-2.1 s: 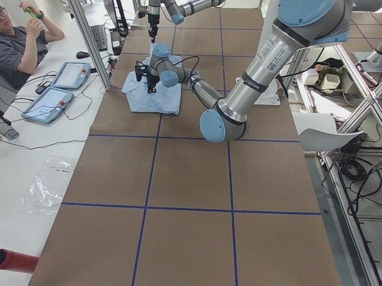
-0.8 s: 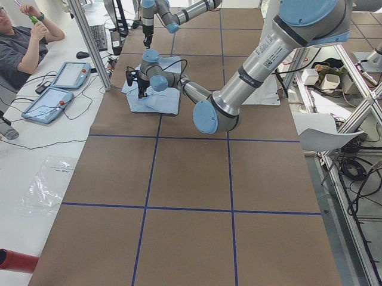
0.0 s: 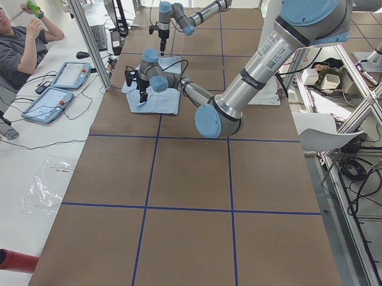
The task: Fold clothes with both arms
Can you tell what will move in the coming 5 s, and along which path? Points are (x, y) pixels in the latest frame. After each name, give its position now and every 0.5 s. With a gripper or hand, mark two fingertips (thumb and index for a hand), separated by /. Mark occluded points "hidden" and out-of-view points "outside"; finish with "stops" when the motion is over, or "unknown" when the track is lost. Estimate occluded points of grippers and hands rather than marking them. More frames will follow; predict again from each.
light blue shirt: (155, 87) (155, 87) (158, 85) (168, 79) (179, 73) (194, 68) (206, 66) (209, 67) stops
green-handled grabber tool: (33, 10) (33, 15) (32, 18) (31, 17) (29, 15) (31, 17) (33, 20) (33, 21) (32, 22) (31, 19) (36, 17)
hand on the left: (36, 21)/(40, 20) (39, 26)/(45, 28) (41, 28)/(47, 32) (37, 25)/(43, 27) (34, 22)/(38, 22) (38, 28)/(43, 30) (42, 33)/(49, 39) (39, 28)/(46, 34) (35, 24)/(42, 28) (35, 27)/(41, 29) (46, 36)/(52, 41)
robot's left gripper: (142, 102)/(139, 90) (142, 101)/(140, 89) (142, 102)/(140, 90) (142, 103)/(140, 90) (144, 100)/(142, 88) (149, 101)/(146, 88) (153, 102)/(150, 89) (164, 101)/(162, 88) (186, 95)/(182, 83) (197, 94)/(192, 84) (197, 95)/(193, 86)
robot's right gripper: (168, 56)/(169, 51) (178, 60)/(178, 55) (179, 61)/(179, 58) (181, 57)/(181, 57) (200, 47)/(200, 47) (225, 45)/(225, 45) (246, 48)/(246, 48) (242, 50)/(238, 49) (222, 41)/(217, 40) (214, 36)/(211, 35) (214, 36)/(210, 35)

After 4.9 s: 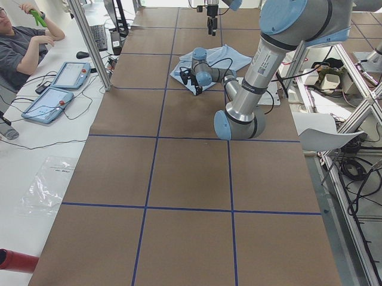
light blue shirt: (210, 67) (210, 67) (210, 67) (210, 67) (209, 67) (200, 73) (191, 79) (182, 81) (173, 84) stops
green-handled grabber tool: (37, 17) (32, 17) (26, 16) (30, 17) (34, 19) (31, 19) (29, 20) (28, 13) (26, 5) (28, 15) (27, 19)
hand on the left: (48, 38)/(54, 44) (41, 30)/(46, 33) (34, 22)/(39, 23) (40, 27)/(46, 31) (45, 31)/(52, 37) (39, 27)/(45, 30) (33, 23)/(38, 24) (38, 27)/(44, 29) (45, 31)/(51, 36) (34, 25)/(38, 24) (32, 25)/(37, 25)
hand on the right: (26, 12)/(19, 7) (25, 15)/(19, 11) (24, 17)/(18, 14) (24, 15)/(18, 10) (24, 13)/(18, 7) (25, 15)/(20, 11) (26, 18)/(21, 15) (26, 14)/(22, 11) (26, 10)/(22, 5) (23, 13)/(18, 8) (22, 16)/(16, 10)
robot's left gripper: (197, 95)/(193, 86) (198, 95)/(194, 87) (197, 95)/(194, 89) (196, 91)/(196, 91) (193, 90)/(193, 90) (178, 91)/(178, 91) (157, 94)/(157, 94) (138, 96)/(138, 96) (133, 93)/(133, 93) (131, 96)/(131, 90) (133, 99)/(133, 87)
robot's right gripper: (214, 36)/(210, 35) (214, 36)/(210, 35) (214, 36)/(210, 35) (213, 36)/(210, 35) (213, 36)/(209, 34) (210, 34)/(207, 33) (207, 33)/(205, 31) (205, 32)/(203, 31) (204, 33)/(202, 31) (204, 33)/(201, 31) (201, 37)/(199, 35)

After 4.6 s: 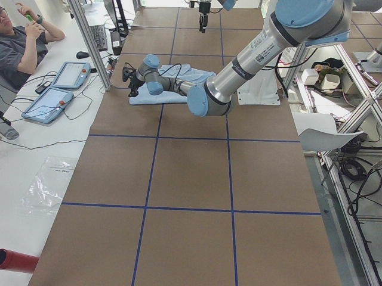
green-handled grabber tool: (29, 17) (27, 20) (26, 22) (28, 25) (30, 27) (31, 30) (31, 31) (30, 33) (27, 31) (27, 31) (31, 33)
hand on the left: (32, 23)/(36, 22) (33, 25)/(38, 26) (34, 27)/(40, 30) (44, 35)/(50, 37) (55, 43)/(60, 45) (60, 47)/(65, 48) stops
hand on the right: (23, 14)/(17, 9) (22, 16)/(15, 11) (22, 19)/(14, 13) (22, 24)/(14, 21) (22, 29)/(15, 28) (22, 32)/(15, 32) (22, 32)/(16, 32) (23, 33)/(16, 32) (22, 32)/(16, 31) (22, 31)/(15, 30) (23, 31)/(15, 28)
robot's left gripper: (130, 96)/(130, 89) (136, 100)/(136, 88) (152, 101)/(153, 88) (158, 98)/(159, 84) (158, 97)/(160, 83) (159, 97)/(160, 83) (159, 97)/(160, 84) (162, 97)/(163, 83) (164, 97)/(164, 84) (163, 99)/(164, 85) (163, 101)/(163, 88)
robot's right gripper: (203, 33)/(201, 32) (201, 40)/(198, 37) (202, 58)/(199, 53) (205, 74)/(201, 66) (208, 79)/(203, 70) (209, 80)/(204, 71) (206, 78)/(202, 69) (204, 68)/(200, 59) (205, 61)/(201, 52) (195, 70)/(191, 61) (185, 78)/(181, 69)

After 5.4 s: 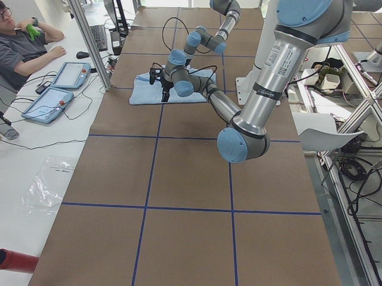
robot's left gripper: (163, 101)/(163, 88) (163, 101)/(163, 88) (163, 98)/(163, 85) (163, 97)/(164, 84) (181, 95)/(179, 82) (204, 94)/(199, 82) (214, 97)/(209, 87) (217, 100)/(212, 90) (217, 101)/(212, 92) (216, 100)/(213, 94) (216, 99)/(214, 96)
robot's right gripper: (181, 79)/(177, 69) (180, 77)/(176, 68) (176, 70)/(171, 60) (172, 60)/(168, 52) (181, 56)/(177, 49) (188, 53)/(185, 47) (191, 54)/(188, 48) stops

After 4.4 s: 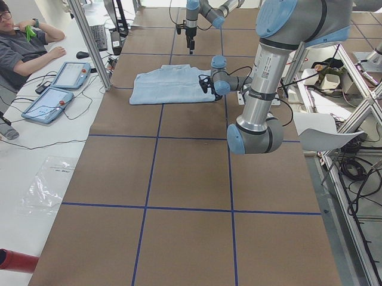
robot's left gripper: (216, 101)/(213, 94) (216, 99)/(214, 95) (214, 94)/(214, 94) stops
robot's right gripper: (191, 54)/(189, 48) (191, 54)/(189, 48) (193, 55)/(190, 49) (200, 63)/(201, 57) (210, 74)/(215, 68) (211, 76)/(217, 70) (209, 77)/(215, 71) (211, 78)/(217, 72) (212, 79)/(217, 73) (213, 78)/(215, 76) (213, 76)/(213, 76)

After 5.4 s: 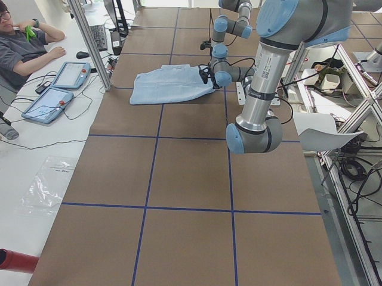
light blue shirt: (173, 85) (185, 84) (196, 84) (192, 85) (189, 86) (186, 87) (185, 87) (183, 88) stops
robot's left gripper: (214, 88)/(214, 88) (224, 80)/(224, 80) (233, 75)/(233, 75) (226, 74)/(226, 74) (208, 81)/(208, 80) (193, 82)/(193, 82) (185, 85)/(184, 84) (180, 87)/(180, 87) (173, 91)/(173, 91) (171, 92)/(171, 91) (168, 93)/(167, 90)
robot's right gripper: (212, 73)/(212, 73) (221, 69)/(221, 69) (231, 59)/(231, 59) (220, 59)/(220, 59) (202, 60)/(202, 60) (188, 63)/(188, 62) (181, 62)/(181, 62) (177, 66)/(177, 66) (172, 70)/(172, 70) (169, 73)/(169, 73) (168, 74)/(170, 71)

